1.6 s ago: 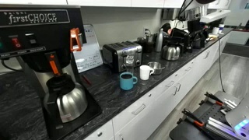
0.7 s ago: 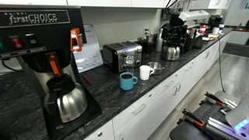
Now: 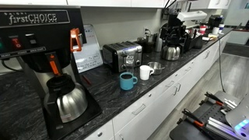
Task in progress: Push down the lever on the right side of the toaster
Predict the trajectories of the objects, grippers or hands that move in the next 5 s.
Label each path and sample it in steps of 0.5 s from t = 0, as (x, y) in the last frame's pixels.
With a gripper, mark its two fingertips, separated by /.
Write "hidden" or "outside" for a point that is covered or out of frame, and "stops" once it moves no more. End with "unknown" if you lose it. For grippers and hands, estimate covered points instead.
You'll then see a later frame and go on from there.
gripper: (176, 43)/(164, 45) (167, 42)/(156, 44) (157, 44)/(147, 47) (156, 44)/(147, 47) (156, 44)/(146, 47) (149, 45)/(140, 48) (146, 44)/(137, 46) (142, 46)/(138, 47) (139, 48)/(139, 48) stops

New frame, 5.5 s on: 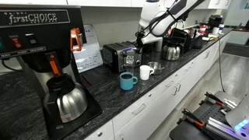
black toaster lever: (139, 51) (139, 52) (139, 54) (139, 55) (139, 56) (138, 57) (138, 58) (138, 58) (138, 58) (138, 58) (139, 54)
gripper: (138, 51)/(138, 51) (138, 52)/(138, 52) (138, 54)/(138, 54) (138, 55)/(138, 55) (138, 57)/(138, 57) (138, 57)/(138, 57) (138, 58)/(138, 58) (138, 58)/(138, 58) (138, 58)/(138, 58) (138, 57)/(138, 57) (139, 54)/(139, 54)

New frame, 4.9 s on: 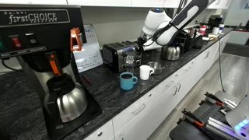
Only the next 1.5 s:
gripper: (139, 55)/(139, 55) (140, 47)/(139, 48) (147, 46)/(145, 46) (155, 44)/(150, 43)

